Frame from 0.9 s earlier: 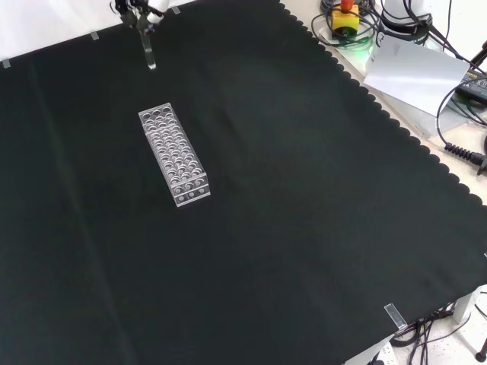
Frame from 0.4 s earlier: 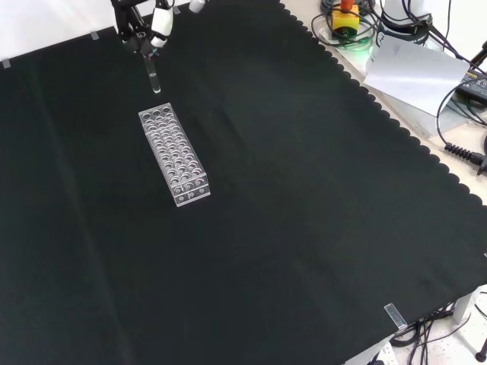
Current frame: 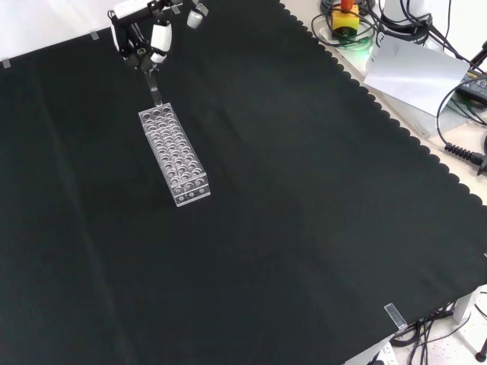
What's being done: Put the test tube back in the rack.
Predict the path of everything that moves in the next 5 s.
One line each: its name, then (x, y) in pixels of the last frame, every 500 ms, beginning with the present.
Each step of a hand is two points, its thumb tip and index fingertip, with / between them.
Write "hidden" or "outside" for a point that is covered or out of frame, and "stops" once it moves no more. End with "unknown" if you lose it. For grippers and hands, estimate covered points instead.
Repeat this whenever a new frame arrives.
clear test tube: (153, 85) (153, 97) (154, 100) (156, 103) (155, 105) (157, 110) (159, 115) (161, 119) stops
robot hand: (151, 68)/(143, 66) (151, 81)/(142, 80) (151, 86)/(143, 85) (153, 89)/(144, 88) (152, 91)/(143, 89) (155, 95)/(146, 93) (158, 100)/(149, 98) (160, 104)/(151, 102) (160, 108)/(150, 106) (161, 116)/(150, 113) (161, 115)/(148, 113)

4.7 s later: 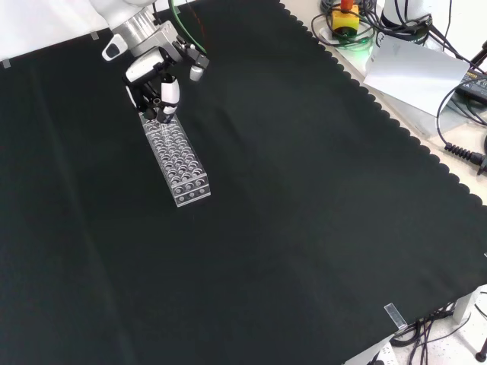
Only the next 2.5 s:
robot hand: (162, 119)/(151, 116) (160, 112)/(147, 112) (158, 106)/(142, 108) (156, 93)/(137, 95) (155, 78)/(132, 79) (153, 62)/(127, 63)

